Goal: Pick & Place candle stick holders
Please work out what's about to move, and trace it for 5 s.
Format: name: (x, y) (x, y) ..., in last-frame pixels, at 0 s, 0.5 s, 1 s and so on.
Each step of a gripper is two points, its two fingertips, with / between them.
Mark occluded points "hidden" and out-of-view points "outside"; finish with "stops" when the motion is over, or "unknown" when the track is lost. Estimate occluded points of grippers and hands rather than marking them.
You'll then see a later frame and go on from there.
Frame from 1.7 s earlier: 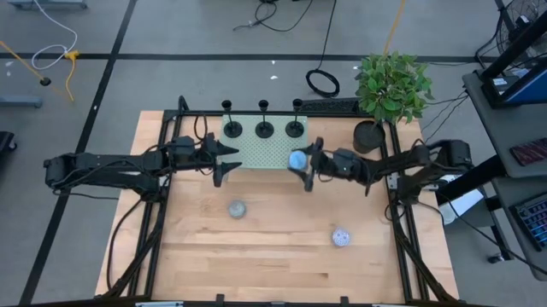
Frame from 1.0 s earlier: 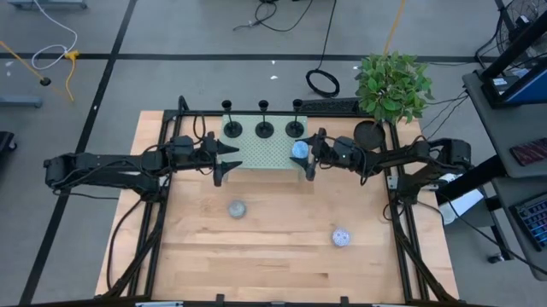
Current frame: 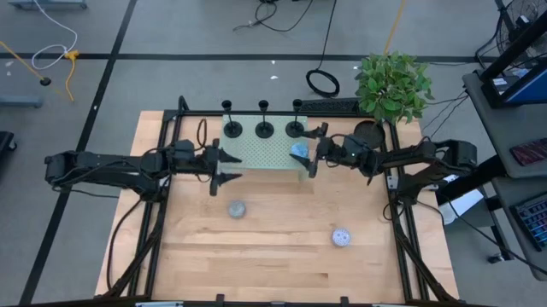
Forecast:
gray candle tin: (237, 209) (237, 209) (237, 209) (237, 209) (238, 208) (241, 208) (251, 205) (264, 186) (267, 164) (265, 153) (265, 152)
robot's left gripper: (242, 162)/(242, 175) (241, 194)/(238, 207) (243, 196)/(242, 216) (238, 198)/(238, 219) (239, 199)/(240, 217) (244, 200)/(245, 217) (253, 196)/(255, 213) (271, 178)/(274, 196) (268, 151)/(274, 166) (265, 143)/(272, 160) (265, 141)/(271, 157)
robot's right gripper: (289, 153)/(295, 133) (294, 178)/(295, 157) (296, 200)/(295, 178) (297, 205)/(295, 183) stops

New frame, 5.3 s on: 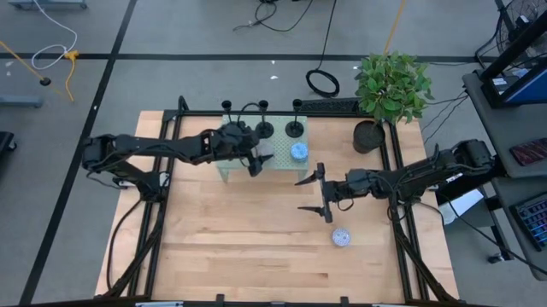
lavender patterned candle tin: (341, 237) (341, 237) (341, 237) (341, 237) (341, 236) (340, 235) (339, 232) (334, 223) (326, 210) (316, 209) (312, 209)
robot's left gripper: (265, 137)/(272, 155) (253, 141)/(258, 159) (252, 149)/(255, 169) (252, 150)/(256, 169) (252, 146)/(257, 164) (252, 146)/(257, 164) (252, 146)/(257, 164) (275, 178)/(275, 198) (298, 203)/(295, 217) (307, 198)/(303, 211) (312, 207)/(308, 219)
robot's right gripper: (298, 207)/(295, 185) (315, 235)/(307, 213) (333, 245)/(326, 225) (341, 245)/(334, 226) (344, 244)/(335, 225) (340, 247)/(332, 229) (336, 244)/(331, 226) (328, 233)/(326, 217) (318, 220)/(319, 205) (307, 217)/(308, 202) (306, 215)/(306, 202)

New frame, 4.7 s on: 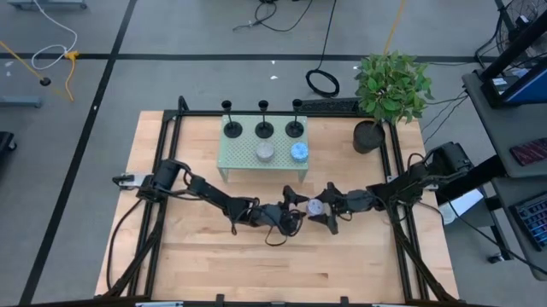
lavender patterned candle tin: (315, 208) (311, 210) (310, 211) (310, 211) (307, 211) (294, 203) (274, 189) (261, 175) (249, 161) (245, 155) (244, 153)
robot's left gripper: (309, 200)/(305, 213) (312, 207)/(308, 217) (311, 210)/(309, 219) (311, 210)/(309, 218) (308, 209)/(306, 216) (296, 202)/(296, 208) (277, 187)/(278, 194) (255, 167)/(257, 175) (246, 155)/(248, 164) (244, 151)/(246, 164) (245, 153)/(246, 168)
robot's right gripper: (307, 217)/(307, 203) (304, 219)/(304, 206) (302, 220)/(302, 207) (302, 220)/(302, 206) (302, 215)/(301, 199) (304, 209)/(303, 192) stops

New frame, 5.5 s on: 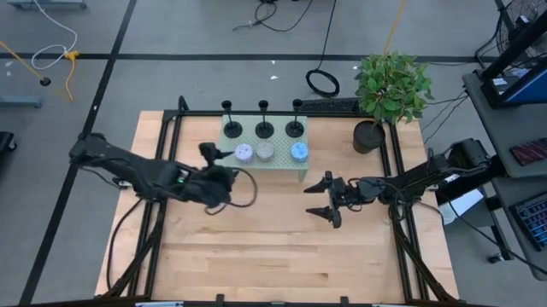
robot's left gripper: (233, 151)/(238, 169) (216, 145)/(219, 151) (214, 147)/(214, 147) (213, 147)/(213, 147) (213, 146)/(213, 147) (212, 144)/(213, 145) (190, 131)/(191, 132) (201, 164)/(201, 165) (212, 171)/(212, 172) stops
robot's right gripper: (305, 209)/(303, 191) (302, 176)/(303, 170) (308, 158)/(308, 158) (309, 150)/(309, 150) (305, 150)/(305, 150) (304, 149)/(304, 149) (314, 152)/(314, 152) (326, 180)/(326, 180) (326, 180)/(326, 180) (330, 176)/(330, 176) (336, 176)/(336, 176)

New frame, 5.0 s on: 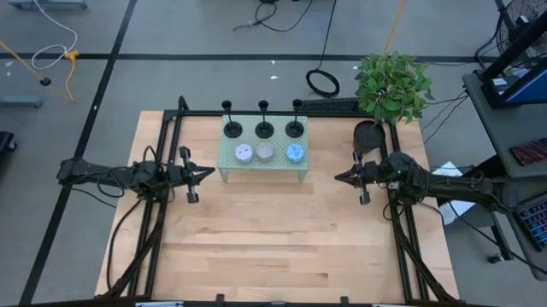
robot's right gripper: (336, 176)/(336, 176) (338, 164)/(338, 164) (341, 156)/(341, 156) (341, 159)/(341, 159) (341, 159)/(341, 159) (342, 159)/(342, 159) (343, 158)/(343, 158) (345, 155)/(345, 155) (346, 157)/(346, 157) (344, 164)/(344, 164) (344, 165)/(344, 165)

